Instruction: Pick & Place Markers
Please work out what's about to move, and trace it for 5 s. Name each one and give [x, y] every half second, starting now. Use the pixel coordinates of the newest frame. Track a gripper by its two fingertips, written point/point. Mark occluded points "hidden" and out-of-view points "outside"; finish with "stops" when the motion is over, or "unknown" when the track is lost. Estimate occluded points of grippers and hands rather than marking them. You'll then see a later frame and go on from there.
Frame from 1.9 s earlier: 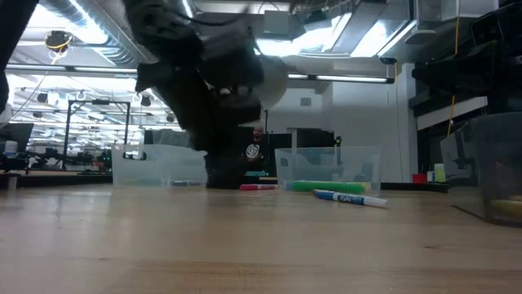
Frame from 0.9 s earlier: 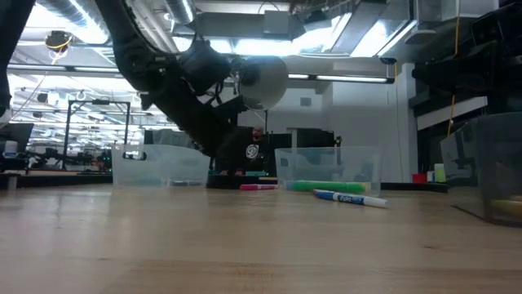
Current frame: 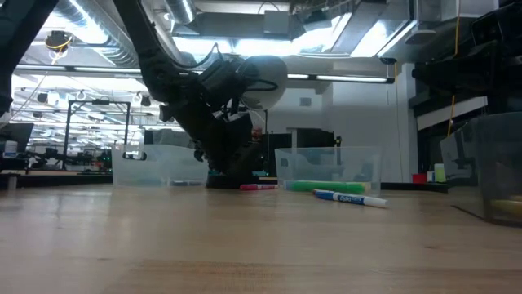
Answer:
robot's left gripper: [245, 180]/[253, 182] [246, 188]/[254, 190] [251, 188]/[257, 192] [260, 194]/[262, 195] [261, 192]/[261, 192] [253, 167]/[253, 167] [246, 170]/[246, 170] [248, 182]/[248, 182] [251, 177]/[251, 177] [252, 181]/[252, 181] [243, 182]/[243, 182]

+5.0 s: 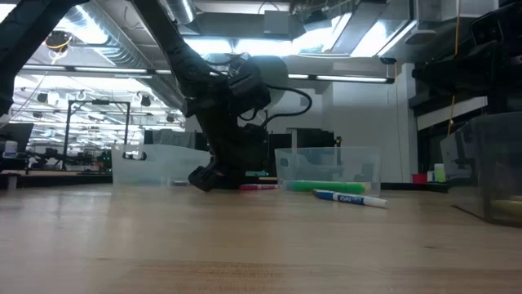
clear plastic bin: [328, 170] [328, 170] [328, 170] [333, 170] [342, 170] stops
robot's left gripper: [243, 182]/[243, 182] [246, 187]/[245, 187] [269, 184]/[269, 184] [270, 148]/[270, 148] [300, 134]/[300, 134] [282, 110]/[282, 111] [248, 155]/[260, 157] [253, 167]/[263, 169] [257, 181]/[267, 184] [255, 186]/[265, 189] [257, 188]/[259, 189]

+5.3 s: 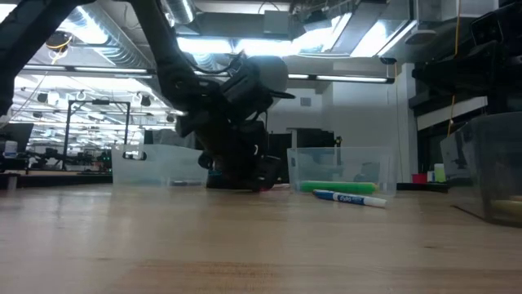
pink marker: [274, 188] [268, 190] [226, 198] [174, 202] [175, 204] [193, 235] [145, 251] [98, 267] [68, 276] stops
robot's left gripper: [253, 192]/[256, 193] [231, 204]/[233, 205] [166, 205]/[166, 207] [104, 198]/[97, 206] [150, 135]/[150, 126] [171, 221]/[167, 218] [192, 206]/[184, 210] [135, 209]/[101, 209] [140, 185]/[92, 190] [101, 139]/[1, 148] [65, 176]/outside

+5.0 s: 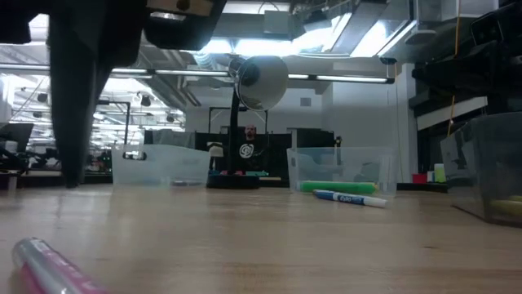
pink marker: [65, 276] [65, 276] [55, 276] [206, 242] [216, 225] [203, 217] [181, 210] [165, 205] [153, 202] [138, 200] [123, 197]
robot's left gripper: [65, 176]/outside [103, 190]/outside [83, 278]/outside outside outside [149, 259]/[148, 260] [232, 120]/[232, 120] [224, 122]/[224, 121] [215, 121]/[223, 109] [171, 132]/[185, 125] [150, 168]/[161, 169]

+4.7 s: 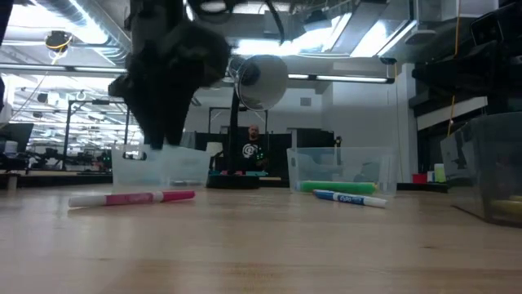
pink marker: [132, 198] [117, 197] [101, 195] [85, 194] [66, 192] [45, 191] [29, 190] [27, 190] [28, 190] [31, 189] [36, 189]
robot's left gripper: [157, 147]/[171, 143] [131, 164]/[140, 168] [129, 162]/[138, 167] [124, 161]/[132, 164] [97, 144]/[103, 148] [62, 166]/[72, 168] [28, 188]/[43, 191] [22, 196]/[37, 199] [24, 196]/[36, 198] [27, 196]/[37, 198] [32, 196]/[35, 197]

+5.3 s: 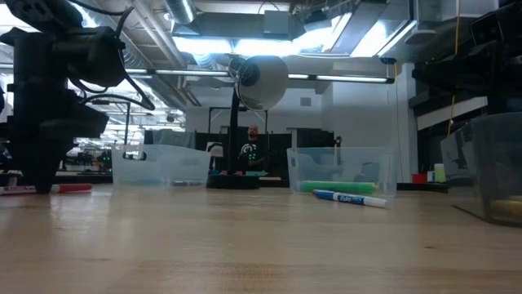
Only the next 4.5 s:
pink marker: [38, 189] [64, 180] [91, 172] [124, 152] [158, 123] [191, 95] [193, 89] [183, 96] [179, 109] [179, 114]
robot's left gripper: [37, 196]/[39, 197] [57, 188]/[59, 188] [91, 175]/[93, 175] [141, 157]/[142, 156] [198, 115]/[199, 114] [211, 90]/[213, 89] [194, 90]/[196, 90] [187, 93]/[189, 93] [183, 105]/[185, 106] [184, 107]/[186, 108]

